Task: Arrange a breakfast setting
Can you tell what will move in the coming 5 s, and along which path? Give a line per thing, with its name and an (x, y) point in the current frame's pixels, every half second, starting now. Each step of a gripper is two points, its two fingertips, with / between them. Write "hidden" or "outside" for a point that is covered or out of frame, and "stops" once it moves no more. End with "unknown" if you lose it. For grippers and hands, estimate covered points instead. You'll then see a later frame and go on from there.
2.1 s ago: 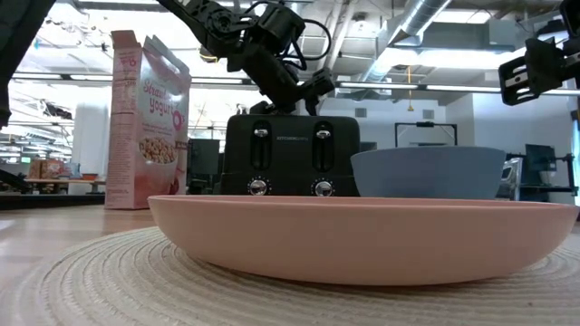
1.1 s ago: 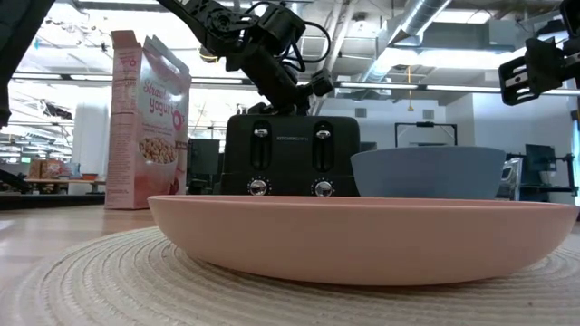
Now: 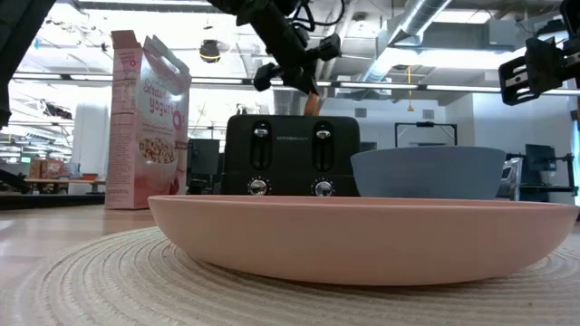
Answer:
toasted bagel half: (310, 114) (308, 91) (302, 58) (282, 20) (265, 15) (266, 66) (274, 106) (280, 145) (293, 194) (296, 206) (296, 206)
robot's left gripper: (317, 92)/(317, 92) (316, 69)/(316, 69) (316, 36)/(316, 36) outside outside outside (295, 28)/(295, 28) (301, 77)/(301, 76) (302, 91)/(304, 84) (301, 34)/(304, 0) outside

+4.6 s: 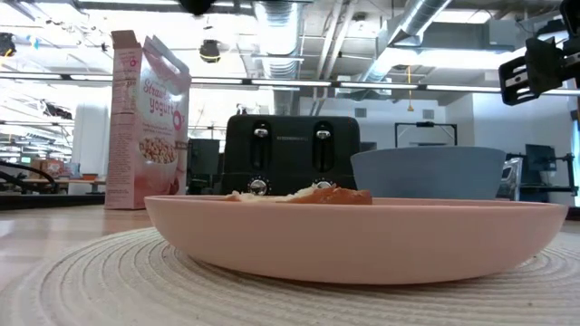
robot's left gripper: outside outside outside (95, 10)/outside (84, 74)/(46, 53) (85, 28)/outside stops
robot's right gripper: outside/(532, 49) outside/(532, 49) outside/(532, 49) outside/(532, 49) outside/(532, 49) outside/(532, 49) outside/(528, 47) outside/(471, 23) outside/(464, 13) (423, 22)/(438, 28) (405, 91)/(427, 98)

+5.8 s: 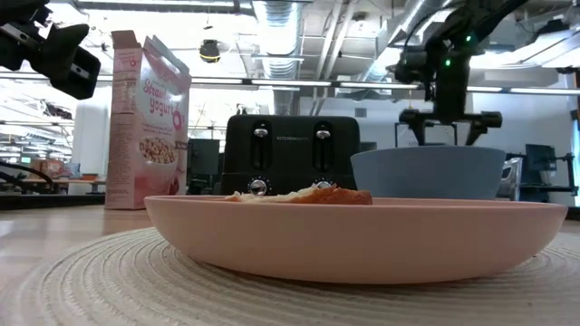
dark red apple: hidden hidden hidden hidden hidden hidden (419, 124) (384, 61) hidden hidden hidden
robot's right gripper: (424, 149)/(461, 153) (432, 181)/(470, 178) (438, 182)/(476, 180) (437, 190)/(475, 190) (444, 191)/(472, 191) (433, 177)/(460, 179) (407, 118)/(432, 129) (373, 50)/(389, 73) outside outside outside

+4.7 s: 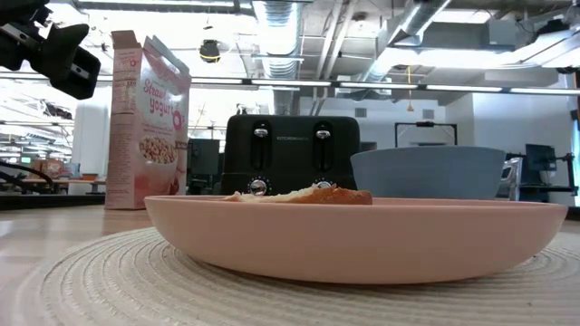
dark red apple: hidden hidden hidden (376, 0) (397, 18) (413, 81) (431, 120) (449, 158) (451, 163) stops
robot's right gripper: outside outside/(404, 13) outside/(415, 12) outside outside/(387, 59) (464, 64)/(405, 117) (479, 107)/(415, 162) (486, 100)/(412, 166) (482, 89)/(408, 158) outside/(409, 89) outside/(481, 19)

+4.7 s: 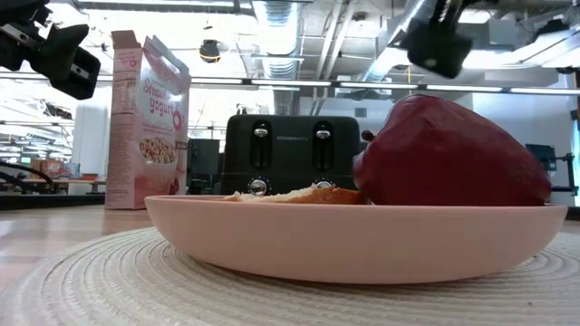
robot's right gripper: outside/(424, 51) outside outside outside outside outside outside outside outside outside outside

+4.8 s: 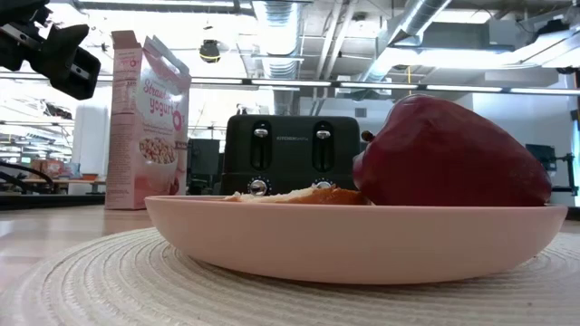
toasted bagel half: (296, 206) (296, 206) (296, 206) (296, 206) (296, 206) (292, 206) (237, 208) stops
dark red apple: (451, 163) (451, 163) (451, 163) (451, 163) (451, 163) (449, 163) (416, 158) stops
pink plate: (356, 238) (356, 238) (356, 238) (356, 238) (356, 238) (352, 239) (295, 246) stops
round woven placemat: (326, 281) (326, 281) (326, 281) (326, 281) (326, 281) (322, 282) (285, 290) stops
black utensil: hidden (575, 127) (553, 121) (547, 141) (555, 176) (560, 197) (548, 212) (551, 233) stops
robot's right gripper: outside outside (570, 44)/(571, 45) (565, 87)/(564, 87) outside outside outside outside outside outside (534, 44)/(539, 56)

